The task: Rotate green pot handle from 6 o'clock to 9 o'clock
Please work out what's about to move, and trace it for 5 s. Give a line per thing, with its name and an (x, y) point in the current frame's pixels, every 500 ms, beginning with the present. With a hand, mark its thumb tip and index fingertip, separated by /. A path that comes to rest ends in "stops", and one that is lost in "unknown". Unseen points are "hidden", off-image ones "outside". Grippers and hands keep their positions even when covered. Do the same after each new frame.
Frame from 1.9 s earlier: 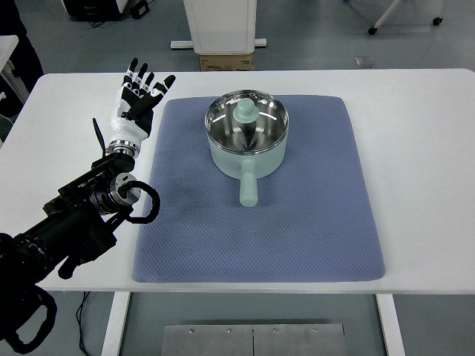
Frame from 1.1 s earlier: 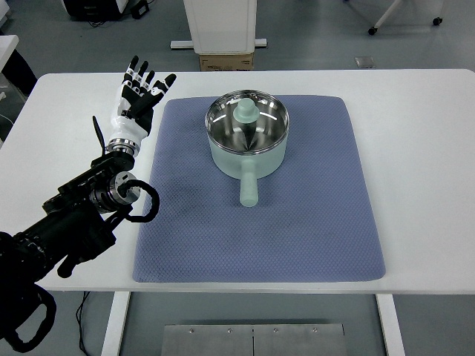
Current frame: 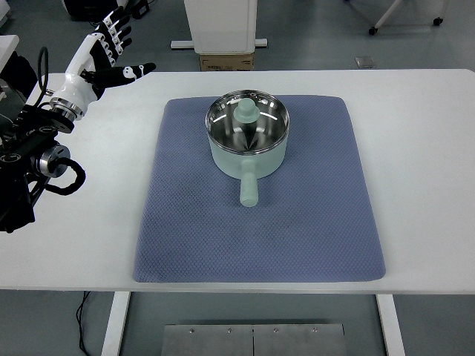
black and white robot hand: (154, 66)/(122, 8) (184, 58)/(166, 0) (226, 68)/(236, 10) (255, 137)/(329, 73) (266, 175)/(353, 152) (243, 190)/(325, 179) (220, 204)/(295, 204) (215, 209)/(289, 211) (212, 217)/(284, 222) (207, 223)/(278, 232) (194, 221)/(265, 231)

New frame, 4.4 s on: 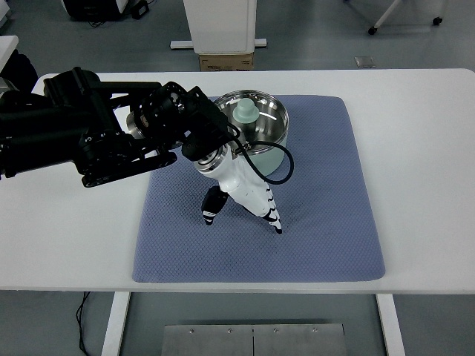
green pot with lid: (247, 138) (246, 137) (244, 137) (242, 136) (238, 135) (234, 134) (232, 132) stops
black and white robot hand: (209, 223)/(280, 232) (196, 222)/(267, 231) (184, 220)/(255, 230) (168, 215)/(238, 223) (145, 204)/(216, 208) (126, 197)/(196, 199) (117, 189)/(187, 189) (110, 182)/(179, 177) (110, 178)/(178, 170) (125, 171)/(193, 158) (149, 116)/(209, 67)

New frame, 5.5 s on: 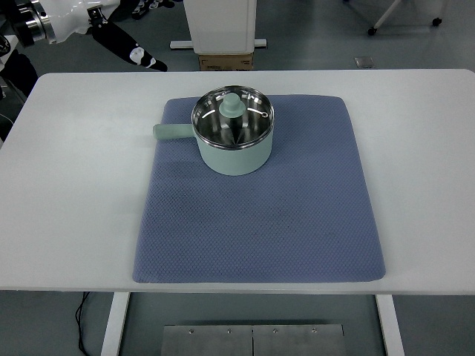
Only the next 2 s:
black and white robot hand: (165, 69)/(180, 0) (146, 24)/(120, 0) (138, 19)/(95, 6) (151, 37)/(109, 21) (165, 55)/(123, 36)

